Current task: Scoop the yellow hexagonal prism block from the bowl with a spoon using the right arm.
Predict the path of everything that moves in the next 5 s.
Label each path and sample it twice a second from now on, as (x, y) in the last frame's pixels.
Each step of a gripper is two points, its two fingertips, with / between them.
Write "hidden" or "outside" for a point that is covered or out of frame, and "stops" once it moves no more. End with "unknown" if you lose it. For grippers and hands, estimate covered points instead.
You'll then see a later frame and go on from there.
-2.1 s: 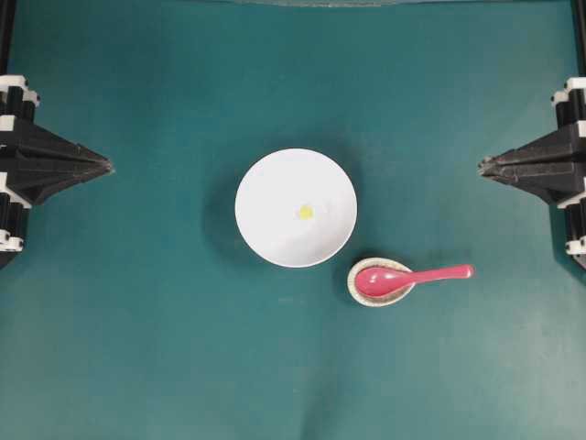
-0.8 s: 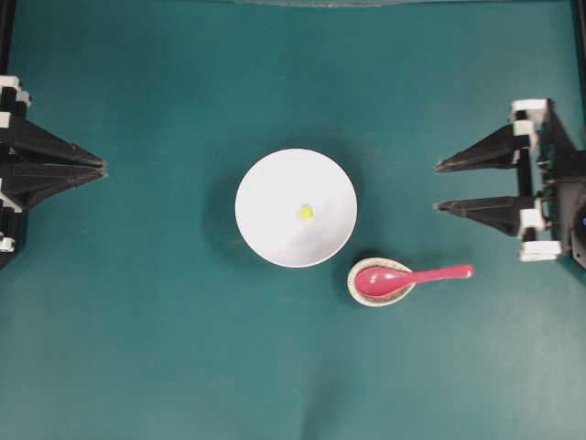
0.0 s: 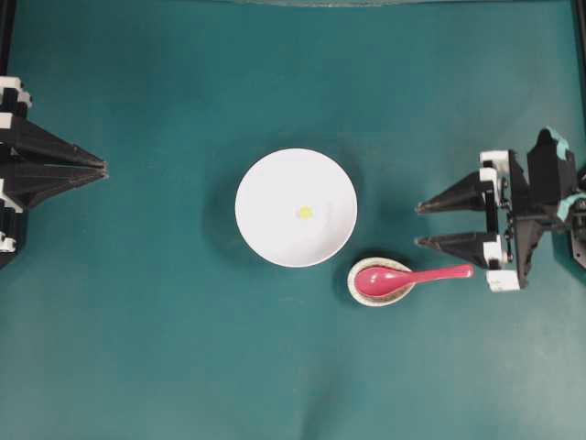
red plastic spoon: (407, 279) (407, 279) (407, 279) (407, 279) (407, 279) (407, 279) (407, 279) (406, 278) (406, 277) (407, 273) (410, 252)
robot's right gripper: (427, 253)/(426, 200) (426, 277)/(425, 225) (424, 293)/(422, 242) (424, 294)/(423, 244) (426, 300)/(423, 249) (429, 299)/(426, 253) (429, 299)/(426, 253) (430, 298)/(427, 253) (430, 291)/(428, 259) (431, 289)/(428, 256) (436, 267)/(433, 232)

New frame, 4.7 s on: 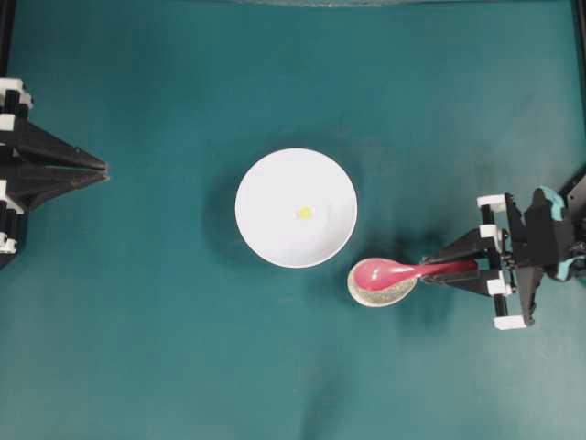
red plastic spoon: (407, 271) (412, 241) (411, 227) (404, 241) (411, 272) (412, 273) (410, 277) stops
robot's right gripper: (433, 285)/(430, 252) (437, 256)/(434, 220) (443, 236)/(439, 199) (423, 257)/(422, 224) (435, 285)/(433, 254) (435, 287)/(434, 254) (436, 291)/(434, 250) (438, 275)/(437, 234) (436, 295)/(432, 246) (438, 301)/(432, 251) (435, 295)/(431, 246)

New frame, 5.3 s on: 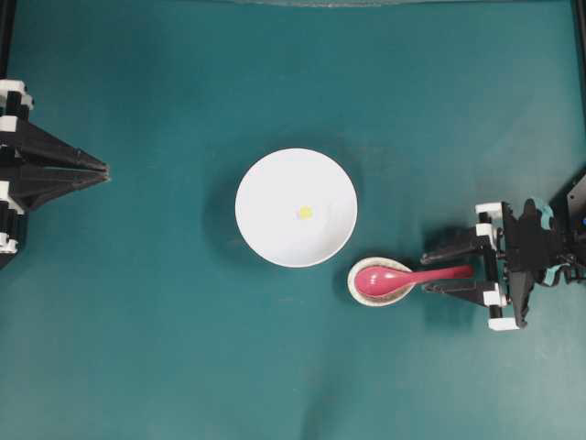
red plastic spoon: (407, 279) (407, 279) (407, 279) (407, 279) (407, 279) (406, 279) (405, 278) (404, 275) (398, 261) (384, 234) (373, 199)
robot's right gripper: (434, 296)/(430, 248) (435, 299)/(430, 251) (436, 299)/(430, 255) (435, 299)/(430, 255) (435, 299)/(430, 255) (434, 295)/(430, 258) (434, 291)/(430, 256) (433, 290)/(430, 257) (430, 277)/(427, 242) (415, 249)/(412, 210) (404, 213)/(403, 174)

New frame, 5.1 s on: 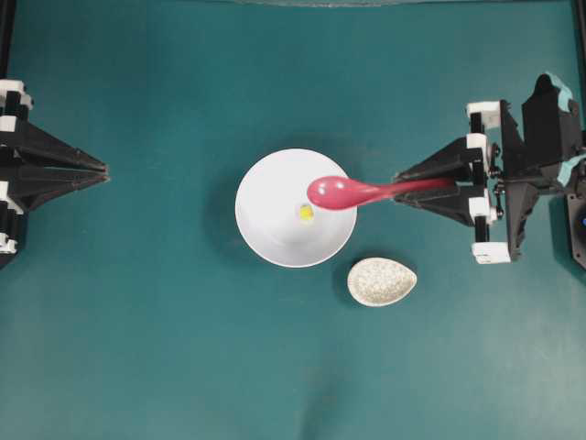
red plastic spoon: (371, 191) (367, 183) (359, 193) (347, 202) (345, 203) (343, 205) (340, 204) (336, 203) (332, 203) (329, 203) (322, 204)
yellow hexagonal block: (306, 212) (306, 212) (306, 212) hidden hidden (306, 212) (304, 212) (300, 213) (296, 213) (292, 213) (286, 212)
robot's left gripper: (106, 158)/(104, 178) (107, 160)/(106, 180) (108, 159)/(106, 180) (116, 143)/(116, 163) stops
robot's right gripper: (402, 207)/(402, 168) (397, 196)/(397, 157) (385, 213)/(385, 176) (360, 212)/(361, 179) (362, 215)/(361, 182) (365, 211)/(364, 179) (357, 208)/(356, 176) (357, 208)/(356, 176) (355, 210)/(354, 178) (346, 209)/(346, 177) (336, 212)/(335, 180)

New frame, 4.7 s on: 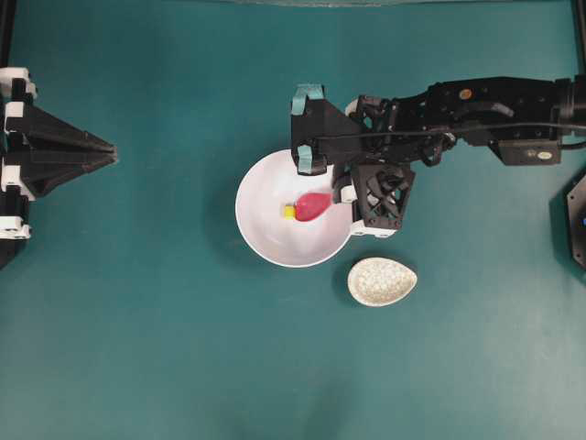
red plastic spoon: (326, 202) (319, 205) (308, 202) (300, 199) (293, 204) (297, 205) (301, 204) (299, 202) (294, 191) (290, 163) (294, 136)
yellow hexagonal block: (289, 212) (282, 211) (268, 208) (260, 206) (254, 208) (261, 209) (267, 210) (265, 207) (258, 194) (250, 164) (256, 135)
robot's right gripper: (341, 208)/(341, 176) (332, 214)/(331, 182) (315, 210)/(315, 177) (306, 206)/(307, 173) (310, 213)/(311, 181) (315, 214)/(317, 182) (315, 214)/(317, 182) (314, 212)/(316, 180) (311, 202)/(314, 169) (310, 179)/(314, 143) (323, 153)/(328, 113)

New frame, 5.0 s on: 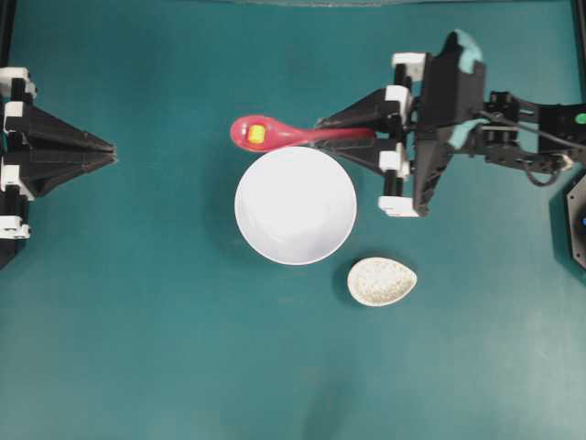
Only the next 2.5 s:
red plastic spoon: (295, 135) (316, 126) stops
yellow hexagonal block: (256, 134) (277, 125) stops
robot's right gripper: (324, 152)/(329, 112) (345, 146)/(351, 105) stops

